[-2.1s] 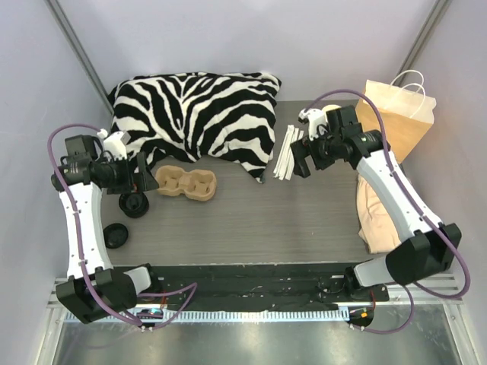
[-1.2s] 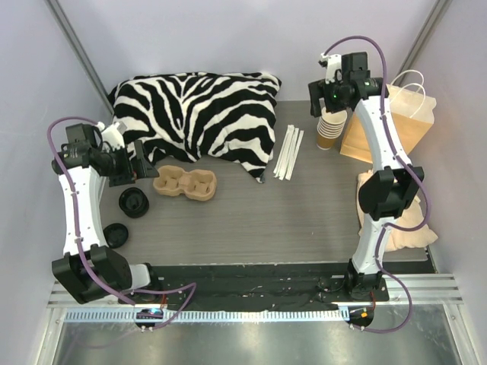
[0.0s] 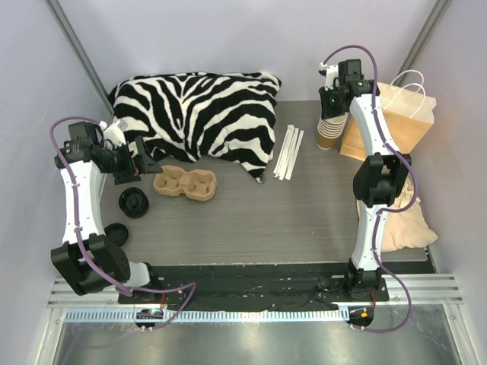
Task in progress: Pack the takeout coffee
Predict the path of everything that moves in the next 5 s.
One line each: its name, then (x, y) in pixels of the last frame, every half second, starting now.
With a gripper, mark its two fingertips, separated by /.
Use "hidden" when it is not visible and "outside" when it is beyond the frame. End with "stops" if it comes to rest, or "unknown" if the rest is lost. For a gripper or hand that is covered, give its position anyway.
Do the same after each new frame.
robot's right gripper: (322, 118)/(325, 117) (323, 118)/(325, 117) (323, 120)/(325, 119) (325, 120)/(326, 120) (324, 123)/(328, 121) (325, 119)/(328, 118) (325, 120)/(329, 118) (325, 120)/(329, 119) (326, 121)/(328, 120) (330, 118)/(331, 118) (331, 113)/(331, 113)

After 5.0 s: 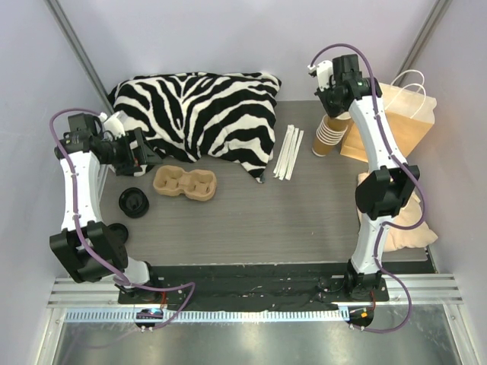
brown paper cup: (338, 119) (328, 104) hidden hidden hidden hidden hidden (251, 207) stops
robot's left gripper: (143, 168)/(162, 160) (141, 161)/(161, 154) (132, 162)/(153, 153) (134, 168)/(155, 160) (134, 170)/(155, 163) (133, 175)/(155, 169) (118, 188)/(143, 193) (104, 244)/(125, 255) (114, 243)/(127, 261) (114, 244)/(120, 255) (114, 234)/(114, 235)
robot's right gripper: (331, 113)/(332, 113) (324, 102)/(324, 102) (262, 180)/(262, 180) (251, 209)/(251, 208) (250, 212)/(250, 209) (249, 220)/(251, 209) (237, 196)/(245, 169) (260, 171)/(275, 149) (268, 163)/(285, 142) (269, 162)/(286, 142) (267, 154)/(285, 135)

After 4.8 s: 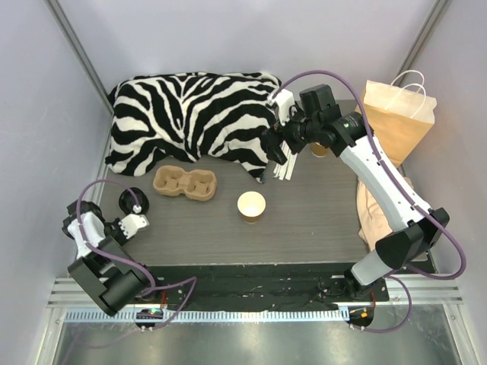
black plastic lid: hidden hidden hidden (247, 170) (252, 174) (255, 180) (257, 189) (259, 198) (264, 179) (258, 184) (257, 187)
robot's left gripper: (116, 250)/(117, 251) (149, 180)/(149, 181) (233, 180)/(233, 181) (249, 170)/(249, 170) (247, 171)/(247, 171) (259, 190)/(258, 190) (260, 202)/(259, 202) (228, 142)/(225, 142) (213, 148)/(223, 158) (226, 180)/(232, 186) (239, 175)/(244, 181)
robot's right gripper: (268, 156)/(286, 137) (265, 152)/(283, 133) (275, 170)/(288, 149) (285, 173)/(294, 155) (270, 173)/(281, 152) (264, 201)/(263, 164) (264, 206)/(261, 193) (263, 204)/(264, 197) (266, 183)/(268, 181) (257, 192)/(259, 192) (257, 194)/(259, 195)

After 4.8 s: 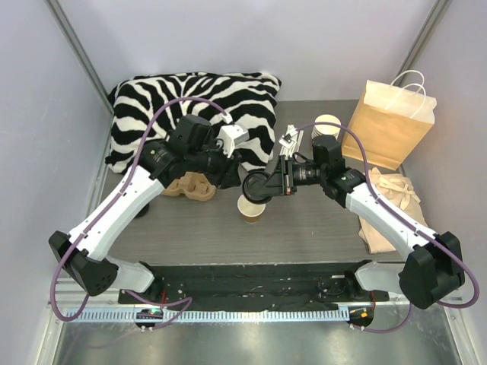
black plastic lid: (257, 186) (257, 189) (256, 191) (254, 194) (250, 201) (249, 206) (251, 205) (252, 203) stops
robot's left gripper: (236, 177)/(241, 183) (245, 176)/(249, 181) (249, 180)/(251, 182) (249, 184)/(249, 184) (244, 190)/(244, 190) (245, 197)/(245, 197) (246, 196)/(246, 196) (246, 192)/(246, 192) stops
robot's right gripper: (257, 194)/(259, 194) (257, 195)/(259, 195) (256, 197)/(257, 198) (255, 198)/(257, 199) (263, 186)/(274, 188) (276, 191)/(279, 192) (274, 195)/(275, 196) (271, 195)/(272, 196) (269, 195)/(270, 196) (260, 201)/(260, 201) (253, 203)/(253, 203)

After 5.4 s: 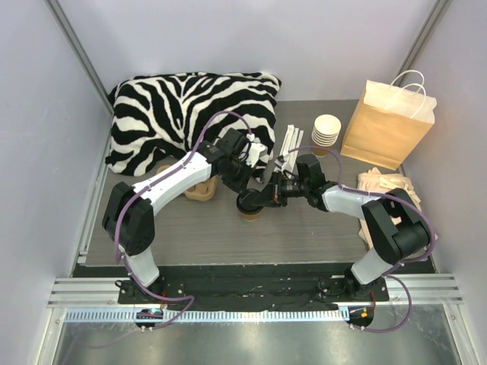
robot's left gripper: (245, 193)/(245, 193) (235, 183)/(240, 185) (254, 193)/(254, 193) (244, 200)/(244, 200) (243, 192)/(243, 192) (247, 191)/(247, 191) (244, 187)/(244, 187) (248, 205)/(248, 205) (245, 199)/(245, 199) stops
robot's right gripper: (253, 204)/(253, 204) (254, 204)/(254, 204) (254, 204)/(254, 204) (253, 203)/(253, 203) (253, 203)/(253, 203) (252, 202)/(252, 202) (252, 201)/(252, 201) (252, 200)/(252, 201) (251, 197)/(251, 198) (252, 192)/(253, 192) (253, 206)/(253, 206)

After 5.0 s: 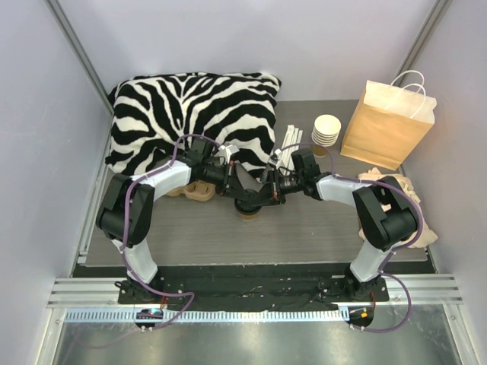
robot's left gripper: (247, 198)/(247, 198) (247, 198)/(247, 198) (247, 198)/(247, 198) (247, 197)/(247, 197) (246, 197)/(246, 197) (246, 197)/(246, 197) (246, 197)/(246, 197) (246, 197)/(246, 197) (246, 197)/(246, 197) (238, 191)/(239, 191) (219, 183)/(224, 184)
robot's right gripper: (253, 206)/(253, 206) (252, 202)/(252, 202) (247, 211)/(247, 211) (249, 207)/(250, 207) (253, 201)/(256, 198) (261, 218)/(264, 216) (254, 203)/(257, 201) (256, 209)/(259, 206) (248, 200)/(251, 197) (248, 202)/(250, 200) (253, 188)/(257, 186)

